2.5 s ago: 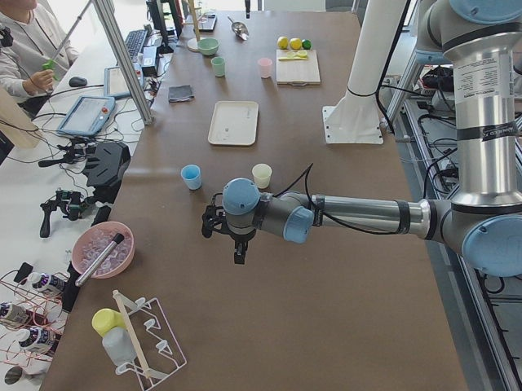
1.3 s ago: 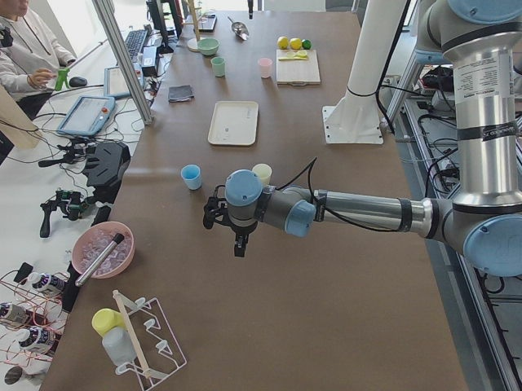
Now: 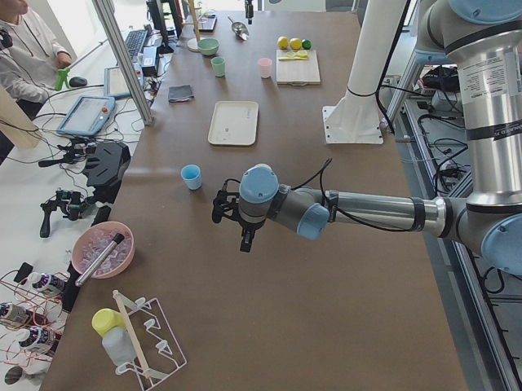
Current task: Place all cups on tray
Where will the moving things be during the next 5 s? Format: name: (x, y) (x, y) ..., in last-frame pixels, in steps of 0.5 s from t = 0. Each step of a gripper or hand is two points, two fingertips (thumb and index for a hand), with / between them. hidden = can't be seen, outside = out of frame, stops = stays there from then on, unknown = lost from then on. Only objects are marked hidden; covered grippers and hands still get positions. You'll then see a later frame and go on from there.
pale yellow cup: (262, 175) (262, 175) (262, 175) (262, 175) (262, 175) (262, 175) (262, 176) (262, 176) (262, 177) (257, 167) (253, 154)
pink cup: (265, 68) (265, 68) (265, 68) (265, 68) (265, 68) (265, 68) (257, 71) (249, 75) (241, 79) (241, 86) (242, 91)
hand (as seen in image) on the right: (60, 59)/(62, 67) (45, 43)/(44, 46) (31, 27)/(25, 25) (20, 14)/(11, 8) (20, 13)/(12, 6) (21, 13)/(14, 5) (22, 14)/(15, 7) (24, 15)/(17, 10) (25, 16)/(18, 12) (29, 14)/(25, 6) (32, 13)/(31, 3)
robot's left gripper: (245, 245)/(251, 219) (252, 247)/(259, 221) (251, 246)/(258, 220) (252, 248)/(259, 222) (253, 249)/(260, 222) (249, 239)/(254, 213) (246, 215)/(249, 192) (255, 195)/(257, 176) (257, 190)/(259, 172) (258, 184)/(259, 177) (252, 157)/(252, 156)
robot's right gripper: (250, 26)/(248, 20) (253, 42)/(252, 37) (257, 53)/(256, 48) (262, 60)/(259, 55) (265, 63)/(263, 59) (264, 63)/(264, 63) (260, 64)/(260, 64) (249, 69)/(249, 69) (241, 76)/(241, 76) (241, 82)/(241, 82) (243, 87)/(243, 87)

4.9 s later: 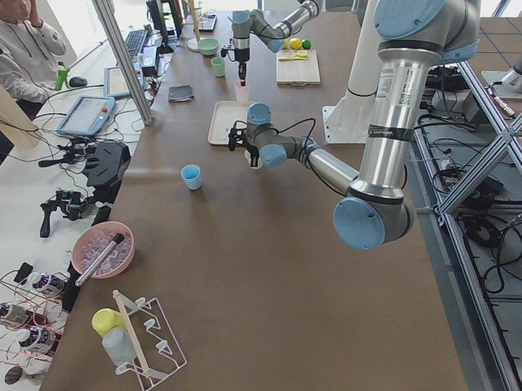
pale yellow cup: (254, 158) (250, 139) (247, 122) (246, 125) hidden hidden hidden hidden hidden (245, 126) (245, 126)
green cup: (218, 67) (218, 67) (218, 67) (218, 67) (218, 67) (218, 67) (218, 67) (218, 67) (217, 73) (215, 82) (218, 93)
hand (as seen in image) on the right: (32, 11)/(31, 1) (32, 18)/(30, 10) (32, 24)/(29, 20) (32, 24)/(29, 20) (31, 22)/(29, 16) (30, 19)/(29, 10) (29, 16)/(29, 5) (44, 42)/(47, 44) (52, 54)/(56, 60) (57, 59)/(61, 65) (60, 62)/(63, 68)
robot's left gripper: (254, 165)/(254, 165) (250, 134)/(250, 133) (246, 128)/(246, 127) (244, 131)/(244, 130) (237, 137)/(240, 124) (234, 149)/(238, 132) (232, 152)/(237, 135) (222, 156)/(229, 140) (206, 172)/(214, 155) (193, 182)/(202, 166) (188, 186)/(195, 171)
robot's right gripper: (243, 86)/(243, 86) (245, 91)/(245, 91) (245, 94)/(246, 91) (237, 78)/(241, 73) (231, 55)/(234, 50) (221, 57)/(225, 50) (220, 61)/(224, 54) (222, 63)/(225, 59) (221, 63)/(222, 63) (216, 73)/(216, 73) (222, 91)/(222, 91)

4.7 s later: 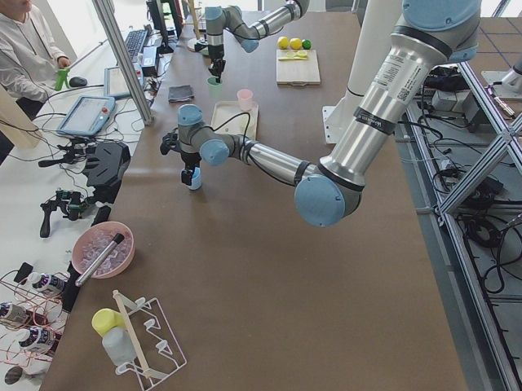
blue cup: (191, 177) (192, 177) (193, 176) (194, 176) (201, 153) (209, 128) (214, 122) (218, 124) stops
green cup: (214, 86) (222, 99) (224, 102) stops
robot's left gripper: (189, 184)/(197, 168) (188, 186)/(194, 173) (188, 187)/(192, 178) (191, 182)/(192, 179) (190, 163)/(190, 163) (208, 127)/(208, 127) (218, 124)/(219, 121) (197, 147)/(204, 132) (172, 181)/(184, 164) (197, 202)/(209, 182) (219, 237)/(232, 214)
robot's right gripper: (218, 83)/(219, 82) (225, 95)/(226, 95) (228, 98)/(229, 97) (224, 88)/(231, 83) (222, 67)/(228, 62) (225, 59)/(230, 53) (227, 56)/(231, 51) (227, 54)/(231, 49) (236, 41)/(239, 35) (249, 22)/(250, 17) (251, 15)/(251, 9)

